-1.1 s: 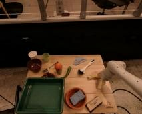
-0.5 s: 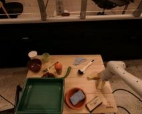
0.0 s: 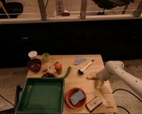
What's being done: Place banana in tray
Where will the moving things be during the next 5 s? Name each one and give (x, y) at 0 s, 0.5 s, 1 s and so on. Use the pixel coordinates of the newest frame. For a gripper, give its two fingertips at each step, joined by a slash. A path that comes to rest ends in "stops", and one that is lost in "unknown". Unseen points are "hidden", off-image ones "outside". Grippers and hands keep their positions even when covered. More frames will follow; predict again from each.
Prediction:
robot's right gripper: (98, 89)/(97, 76) (96, 86)/(96, 79) (95, 82)/(95, 81) (95, 82)/(95, 81) (95, 80)/(95, 79) (91, 79)/(91, 79) (85, 80)/(85, 79) (79, 83)/(79, 82) (72, 85)/(71, 84) (67, 87)/(67, 86) (64, 88)/(63, 87)

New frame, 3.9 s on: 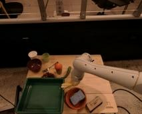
robot's right gripper: (73, 85)/(73, 84) (68, 87)/(68, 86) (64, 88)/(64, 87) (62, 88)/(61, 87) (59, 88)/(58, 88) (56, 89)/(55, 88) (55, 89)/(54, 88) (53, 89)/(52, 89) (51, 89)/(50, 89) (50, 89)/(49, 89) (48, 89)/(48, 88)

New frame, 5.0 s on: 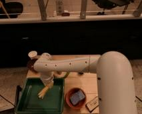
robot's right gripper: (48, 89)/(48, 88) (48, 88)/(47, 87) (48, 88)/(46, 87) (47, 87)/(46, 86) (47, 87)/(45, 86) (46, 87)/(45, 86) (46, 86)/(44, 85) (45, 86)/(44, 85) stops

